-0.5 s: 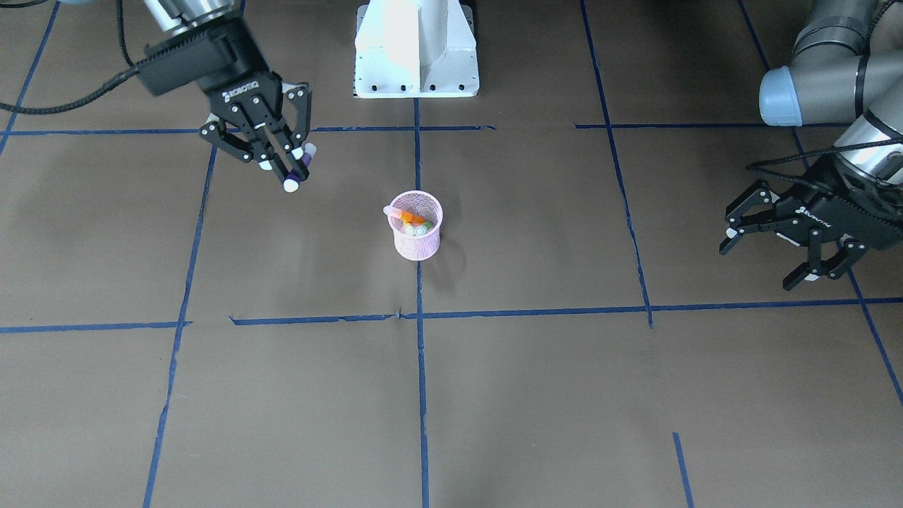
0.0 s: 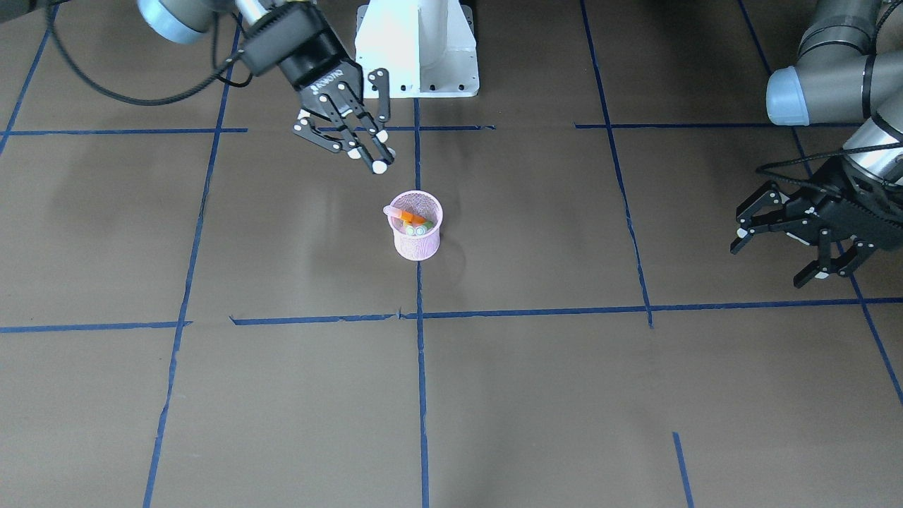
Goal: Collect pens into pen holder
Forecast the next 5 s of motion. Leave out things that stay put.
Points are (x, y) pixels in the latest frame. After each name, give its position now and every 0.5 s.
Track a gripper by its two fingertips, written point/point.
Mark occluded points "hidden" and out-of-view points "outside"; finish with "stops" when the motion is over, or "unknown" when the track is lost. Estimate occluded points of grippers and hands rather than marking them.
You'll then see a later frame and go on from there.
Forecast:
purple pen with white end: (381, 151) (395, 172) (409, 192) (418, 210) (415, 223) stops
robot's left gripper: (794, 281)/(736, 251) (799, 277)/(743, 249) (799, 278)/(743, 250) (800, 281)/(743, 253) (804, 283)/(748, 255) (869, 281)/(808, 258) outside/(891, 237) outside outside outside outside
robot's right gripper: (402, 165)/(391, 172) (427, 190)/(417, 196) (426, 209)/(417, 214) (438, 209)/(414, 222) (449, 181)/(398, 212) (330, 237)/(274, 261) (95, 265)/(27, 278) outside outside outside outside

